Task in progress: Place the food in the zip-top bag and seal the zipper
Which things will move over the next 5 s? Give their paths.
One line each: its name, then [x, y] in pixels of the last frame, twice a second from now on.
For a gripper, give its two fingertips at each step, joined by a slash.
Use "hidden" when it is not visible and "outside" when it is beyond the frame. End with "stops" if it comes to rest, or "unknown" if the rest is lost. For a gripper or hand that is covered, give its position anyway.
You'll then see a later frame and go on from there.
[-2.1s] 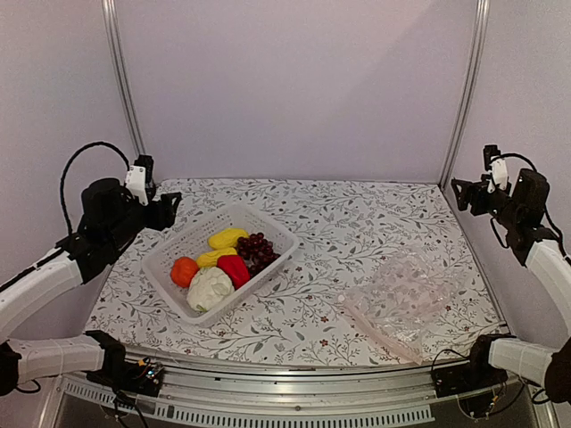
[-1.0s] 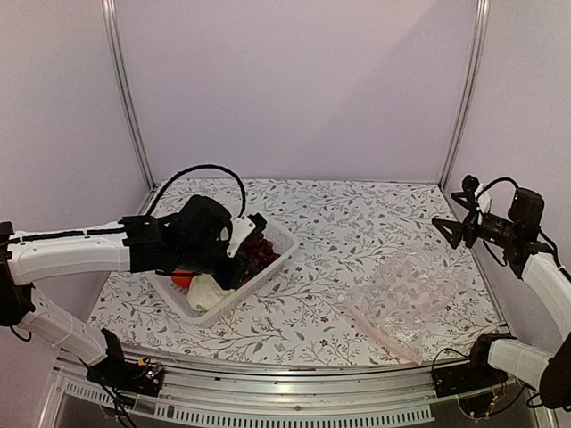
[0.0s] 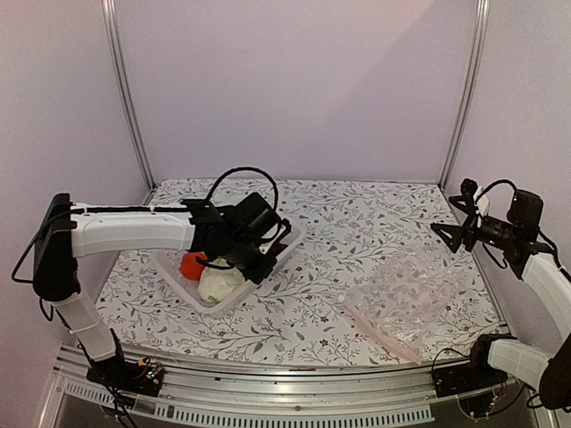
white plastic basket: [229, 253] [244, 239] stops
clear zip-top bag: [403, 301] [403, 301] [403, 301] [403, 301] [405, 300] [409, 295] [409, 297] [410, 296] [410, 275] [375, 230] [366, 223]
orange toy pumpkin: [194, 266] [212, 253] [212, 251] [212, 251] [212, 251] [212, 251] [212, 251] [212, 251] [212, 251] [212, 251] hidden
white toy cauliflower: [221, 281] [242, 264] [244, 260] [244, 260] [244, 260] [244, 260] [244, 260] [244, 260] [244, 260] [244, 260] hidden
bunch of dark purple grapes: [266, 244] [274, 227] hidden hidden [275, 224] stops
robot's left gripper: [265, 270]/[268, 272] [281, 236]/[290, 240] [301, 233]/[318, 245] [329, 301]/[344, 317] [336, 311]/[352, 325] [353, 301]/[362, 306] [351, 312]/[361, 316] [365, 306]/[370, 308] [376, 288]/[376, 288] [361, 231]/[361, 231] [357, 225]/[357, 225]
robot's right gripper: [433, 225]/[451, 200] [433, 226]/[450, 200] [432, 228]/[449, 203] [432, 225]/[447, 204] [428, 255]/[439, 225] [425, 280]/[433, 251] [421, 283]/[428, 255] [420, 282]/[428, 254] [416, 271]/[426, 247] [409, 226]/[420, 206] [385, 235]/[393, 216]

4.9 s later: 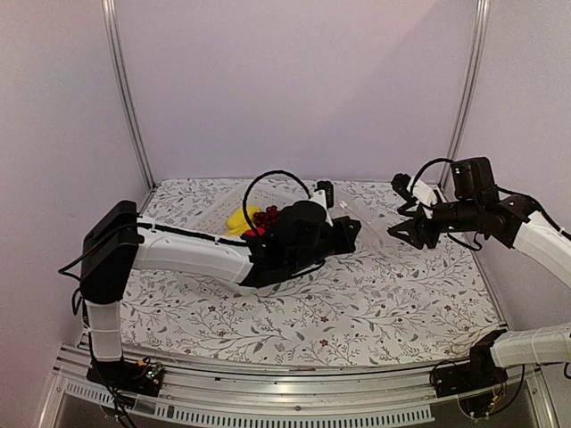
clear zip-top bag: [366, 224] [366, 222] [368, 219] [378, 212] [383, 202] [377, 204] [370, 210] [366, 212] [373, 211] [396, 199] [387, 215]
robot's left gripper: [357, 224]/[357, 224] [359, 226]/[359, 226] [362, 218]/[362, 218] [362, 225]/[362, 225] [362, 223]/[384, 221] [374, 219]/[394, 211] [362, 227]/[382, 216] [362, 220]/[362, 220] [360, 221]/[377, 214] [299, 219]/[332, 221] [231, 210]/[256, 211]
robot's right gripper: [389, 231]/[399, 212] [378, 237]/[386, 219] [378, 227]/[381, 221] [399, 188]/[399, 188] [400, 188]/[401, 188] [398, 197]/[398, 197] [397, 200]/[397, 200] [390, 206]/[394, 203] [398, 200]/[398, 200] [426, 190]/[427, 190] [407, 217]/[407, 217]

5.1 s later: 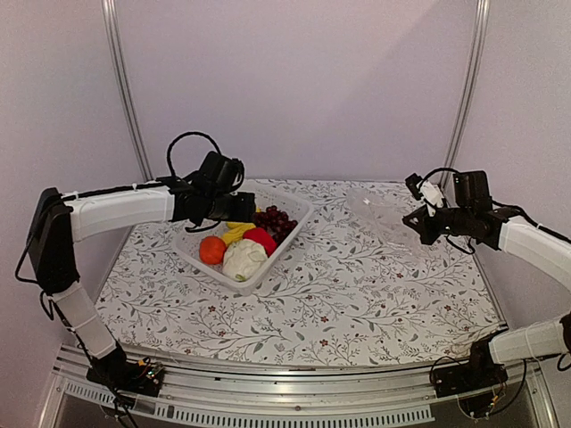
white plastic basket: [244, 235] [244, 235] [252, 248] stops
orange toy pumpkin: [212, 251] [212, 252] [225, 270] [227, 274] [227, 274] [227, 274] [227, 268] [246, 245] [311, 216] [386, 207] [410, 222]
yellow toy corn: [238, 234] [238, 234] hidden [244, 250] [244, 250] [244, 250] [244, 250] [244, 251] [244, 253] hidden [244, 253]
yellow toy corn: [244, 217] [244, 217] hidden hidden hidden hidden hidden [239, 234] [239, 234] hidden [239, 234]
white toy cauliflower: [244, 260] [244, 260] [263, 272] stops
red toy bell pepper: [259, 242] [259, 242] hidden [271, 251] [271, 251] [271, 251] [271, 251] [271, 251] [271, 251] hidden [271, 251]
robot's left gripper: [233, 209]/[255, 211] [227, 252]/[245, 258] [262, 279]/[276, 290] [245, 254]/[273, 278] [216, 254]/[242, 278] [218, 255]/[239, 280] [221, 263]/[236, 282] [226, 230]/[243, 250] [299, 201]/[321, 224] [379, 196]/[402, 222] [396, 209]/[419, 236]
robot's right gripper: [405, 220]/[405, 220] [402, 223]/[403, 223] [402, 223]/[402, 223] [402, 224]/[402, 224] [402, 224]/[402, 224] [402, 224]/[402, 224] [402, 224]/[402, 224] [402, 219]/[402, 219] [399, 209]/[400, 209] stops

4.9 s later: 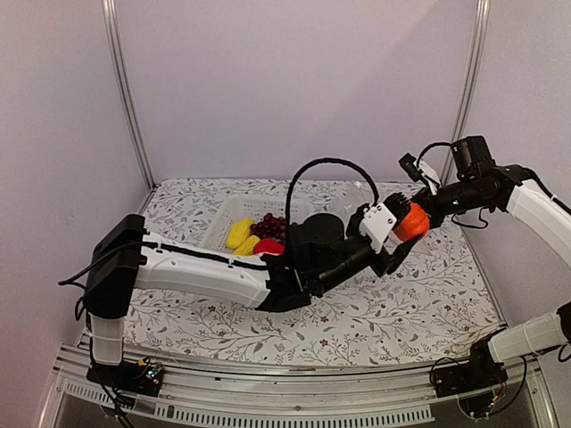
clear zip-top bag: [379, 215] [380, 214] [384, 219] [389, 215] [397, 211] [393, 214] [390, 216] [400, 196] [405, 204] [408, 221] [403, 228]
orange toy pumpkin: [410, 222] [410, 221] [391, 223] [394, 220] [387, 219] [386, 217] hidden [391, 221] [402, 223] [418, 226] [414, 230]
robot's left gripper: [396, 209]/[419, 235] [395, 209]/[419, 234] [379, 214]/[400, 237] [385, 212]/[406, 233] [373, 211]/[397, 233] [371, 197]/[402, 226] [361, 168]/[403, 201] [308, 206]/[350, 236] [264, 229]/[302, 250] [230, 226]/[263, 236] [230, 234]/[250, 241]
robot's right gripper: [399, 213]/[399, 213] [402, 212]/[403, 211] [401, 215]/[401, 215] [407, 210]/[407, 210] [406, 210]/[406, 210] [405, 205]/[405, 205] [403, 203]/[403, 203] [427, 177]/[427, 177] [434, 178]/[434, 178] [418, 213]/[418, 213] [415, 223]/[416, 223]

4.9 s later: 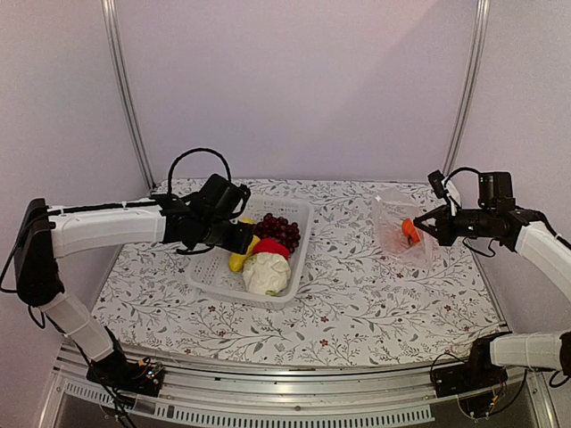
clear zip-top bag: [403, 228] [402, 229] [402, 230] [402, 230] [402, 230] [402, 230] [406, 219] [403, 216] [403, 216] [406, 217] [408, 218]
yellow toy corn: [244, 253] [244, 253] [244, 253] [244, 253] [244, 252] [238, 239] [276, 221] [358, 235] [407, 231] [410, 244] [403, 227]
robot's left gripper: [230, 233]/[251, 240] [224, 247]/[240, 255] [224, 257]/[241, 268] [228, 257]/[244, 268] [231, 259]/[241, 266] [223, 243]/[234, 250] [257, 234]/[270, 242] [341, 251]/[352, 260] [395, 249]/[407, 252] [399, 264]/[410, 262] [397, 242]/[406, 233]
robot's right gripper: [415, 222]/[416, 222] [416, 223]/[416, 223] [415, 224]/[415, 224] [415, 224]/[415, 224] [415, 224]/[415, 224] [415, 224]/[415, 224] [418, 212]/[418, 212] [414, 205]/[415, 205] [413, 212]/[414, 212] [417, 208]/[417, 208] [419, 208]/[419, 208]

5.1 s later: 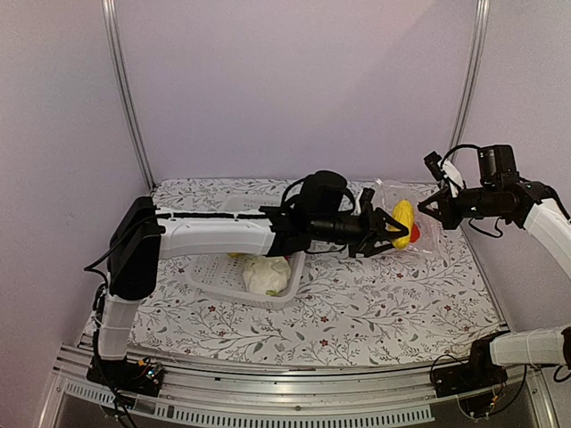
yellow toy corn: [401, 224] [404, 243] stops
robot's left gripper: [397, 242]/[405, 232] [402, 233]/[414, 211] [400, 202]/[415, 190] [333, 223]/[358, 231] [258, 241]/[288, 251] [227, 242]/[255, 246] [245, 246]/[271, 248] [252, 250]/[277, 251] [261, 251]/[283, 251] [262, 245]/[277, 245] [253, 229]/[274, 230]

